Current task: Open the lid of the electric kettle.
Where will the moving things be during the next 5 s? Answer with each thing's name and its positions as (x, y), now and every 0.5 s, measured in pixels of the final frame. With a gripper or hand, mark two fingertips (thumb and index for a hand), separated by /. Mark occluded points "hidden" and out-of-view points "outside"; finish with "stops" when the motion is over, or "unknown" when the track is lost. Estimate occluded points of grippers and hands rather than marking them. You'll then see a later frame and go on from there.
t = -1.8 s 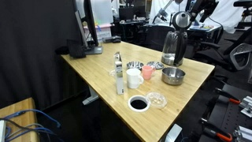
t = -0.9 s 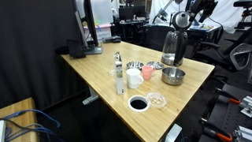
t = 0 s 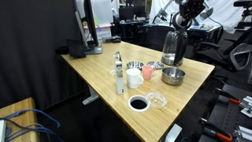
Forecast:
round kettle lid: (182, 21) (182, 21) (182, 21) (182, 21) (182, 21) (182, 21) (182, 21) (182, 21) (182, 21) (180, 24) (177, 30)
human hand: outside outside outside outside outside outside outside outside outside (186, 20)/(181, 18) (202, 26)/(200, 27)
gripper: (184, 26)/(182, 26) (184, 27)/(184, 27) (185, 27)/(185, 27) (188, 29)/(188, 29) stops

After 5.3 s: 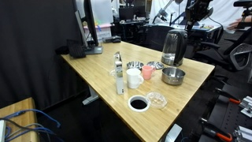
gripper: (188, 29)/(188, 29) (188, 29)/(188, 29) (188, 29)/(188, 29) (188, 29)/(188, 29) (188, 29)/(188, 29) (189, 29)/(188, 29) (186, 29)/(185, 29) (176, 31)/(176, 31) (176, 26)/(176, 26) (185, 27)/(185, 27) (191, 35)/(191, 35)

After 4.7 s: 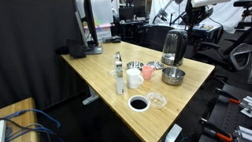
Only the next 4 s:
round kettle lid: (177, 31) (177, 31) (177, 31) (177, 31) (177, 31) (179, 26) (182, 21) stops
gripper: (189, 30)/(189, 30) (190, 36)/(190, 36) (190, 35)/(189, 35) (186, 35)/(186, 35) (185, 35)/(185, 35) (185, 37)/(184, 37) (180, 48)/(180, 48) (175, 35)/(175, 35) (179, 31)/(176, 31)

